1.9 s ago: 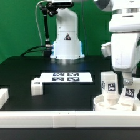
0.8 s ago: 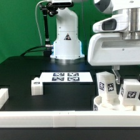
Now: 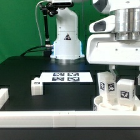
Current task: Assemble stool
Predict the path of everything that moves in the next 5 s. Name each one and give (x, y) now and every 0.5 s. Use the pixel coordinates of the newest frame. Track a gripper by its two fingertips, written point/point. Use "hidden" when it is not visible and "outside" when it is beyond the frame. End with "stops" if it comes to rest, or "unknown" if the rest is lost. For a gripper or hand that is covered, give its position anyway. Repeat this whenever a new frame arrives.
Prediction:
white round stool seat: (114, 106) (114, 106) (113, 105) (113, 103) (112, 104) (110, 105) stops
white tagged stool leg: (107, 87) (108, 87) (109, 86) (110, 84) (108, 85) (104, 87) stops
white tagged stool leg: (126, 94) (125, 94) (126, 93) (127, 92) (125, 92) (122, 92) stops
gripper: (121, 83)/(135, 84) (122, 82)/(134, 84) (126, 81)/(132, 84) (136, 81)/(135, 84) (133, 79)/(132, 84) (127, 72)/(132, 77) (124, 72)/outside (122, 73)/outside (118, 75)/outside (115, 80)/(137, 76) (112, 84)/(131, 81)

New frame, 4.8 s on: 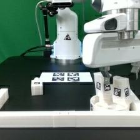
white round stool seat: (110, 106) (109, 106) (109, 106) (109, 106) (110, 105) (112, 104) (113, 104) (113, 104) (112, 103) (111, 104) (111, 104)
white tagged stool leg: (104, 87) (103, 87) (103, 87) (103, 87) (106, 87) (110, 86) (111, 86) (109, 85) (109, 84) (106, 86) (106, 86)
white tagged stool leg: (121, 92) (121, 92) (121, 92) (121, 92) (123, 92) (125, 92) (127, 92) (128, 92) (128, 92) stops
gripper: (111, 83)/(131, 80) (116, 84)/(126, 82) (115, 83)/(127, 82) (114, 83)/(128, 82) (116, 82)/(129, 83) (120, 81)/(130, 83) (123, 81)/(129, 83) (130, 81)/(129, 84) (132, 81)/(128, 84) (114, 74)/(113, 79) (100, 75)/(100, 79)

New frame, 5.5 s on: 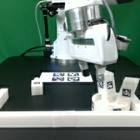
gripper: (89, 76)/(100, 80) (78, 78)/(96, 80) (73, 79)/(97, 81) (41, 83)/(64, 84) (32, 84)/(55, 85) (26, 86)/(49, 87) (29, 88)/(51, 88) (24, 85)/(46, 85) (23, 85)/(44, 86) (25, 86)/(46, 87) (25, 87)/(45, 86)

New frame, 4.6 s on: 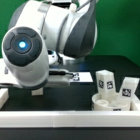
white tagged stool leg: (37, 87) (37, 87) (37, 87) (38, 85) (46, 77) (53, 73) (57, 74) (64, 75) (79, 78) (90, 80) (108, 81)
gripper: (25, 86)/(46, 86) (26, 88)/(46, 87) (29, 89)/(45, 89) (32, 89)/(43, 89) (42, 77)/(54, 78) (46, 75)/(58, 76) (50, 75)/(63, 77) (57, 73)/(70, 74) (73, 72)/(87, 73) (80, 71)/(95, 72) (103, 74)/(118, 74)

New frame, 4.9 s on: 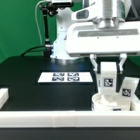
white tagged stool leg: (108, 81) (107, 82) (106, 84) (106, 87) (105, 88) (106, 88) (105, 89) stops
gripper: (100, 72)/(115, 72) (102, 74)/(116, 74) (99, 76)/(113, 77) (97, 79)/(111, 79) (99, 80)/(113, 80) (95, 79)/(118, 80) (90, 70)/(117, 71) (87, 70)/(115, 70) (81, 73)/(108, 73) (79, 71)/(106, 72) (82, 72)/(107, 74)

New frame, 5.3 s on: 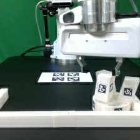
white tagged stool leg: (106, 85) (106, 85) (106, 85) (105, 85) (104, 85) (101, 86) (100, 88) (100, 90) (100, 93) stops
white tagged stool leg: (128, 92) (128, 92) (128, 92) (128, 91) (128, 91) (128, 90) (125, 88) (118, 87) (112, 86) stops
white tagged stool leg: (105, 89) (105, 89) (104, 89) (104, 89) (106, 89) (110, 90) (116, 91) (122, 91) (128, 92) (129, 92) (129, 92)
gripper: (85, 72)/(110, 74) (89, 78)/(115, 80) (95, 81)/(108, 82) (95, 81)/(108, 82) (96, 80)/(107, 83) (102, 80)/(107, 83) (111, 80)/(110, 84) (120, 81)/(116, 85) (125, 81)/(120, 85) (124, 75)/(119, 82) (120, 74)/(123, 80)

